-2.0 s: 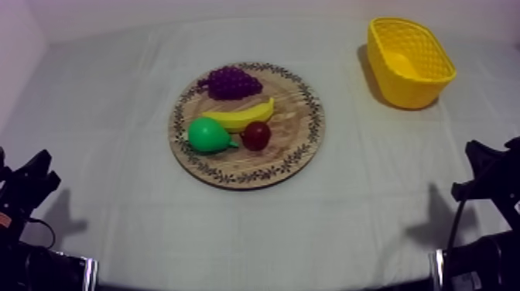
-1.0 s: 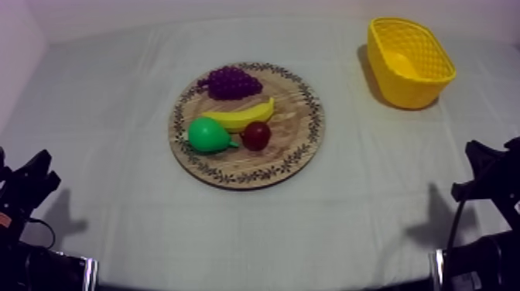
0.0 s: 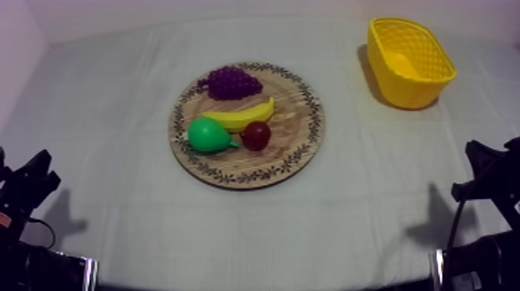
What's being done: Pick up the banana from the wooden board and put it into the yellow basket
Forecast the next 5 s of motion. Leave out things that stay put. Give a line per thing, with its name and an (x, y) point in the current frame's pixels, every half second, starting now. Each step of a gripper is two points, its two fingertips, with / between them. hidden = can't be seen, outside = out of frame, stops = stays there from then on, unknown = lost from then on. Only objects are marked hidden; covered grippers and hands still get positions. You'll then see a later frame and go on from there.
robot's right gripper: (470, 145)/(470, 145) (470, 145)/(470, 145) (469, 145)/(469, 145) (477, 122)/(478, 122) (485, 62)/(486, 62) (468, 12)/(469, 12) outside outside outside outside outside

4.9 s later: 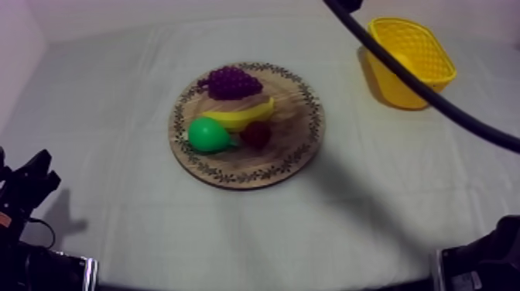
yellow banana: (239, 119) (239, 119) (239, 119) (239, 119) (239, 119) (239, 119) (239, 119) (238, 118) (240, 107) (264, 58) hidden
robot's right gripper: outside outside (256, 4)/(257, 4) (253, 25)/outside (243, 51)/(251, 14) (239, 94)/(243, 62) (239, 118)/(241, 89) (233, 136)/(233, 108) (233, 124)/(234, 109) (250, 82)/(252, 65) outside

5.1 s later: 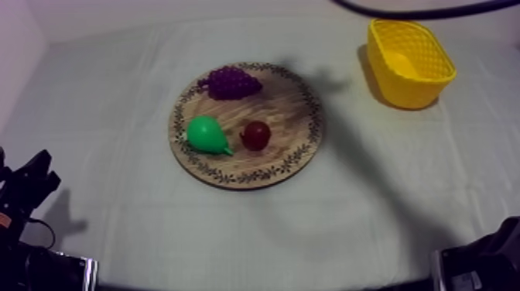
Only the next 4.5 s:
yellow banana: hidden hidden hidden (420, 46) (414, 62) (405, 67) stops
robot's right gripper: outside outside (417, 5)/(431, 4) (406, 33)/(419, 32) (399, 47)/(423, 44) (424, 21)/(433, 20) outside (502, 45)/(503, 45) (480, 133)/(480, 133) (475, 145)/(476, 144)

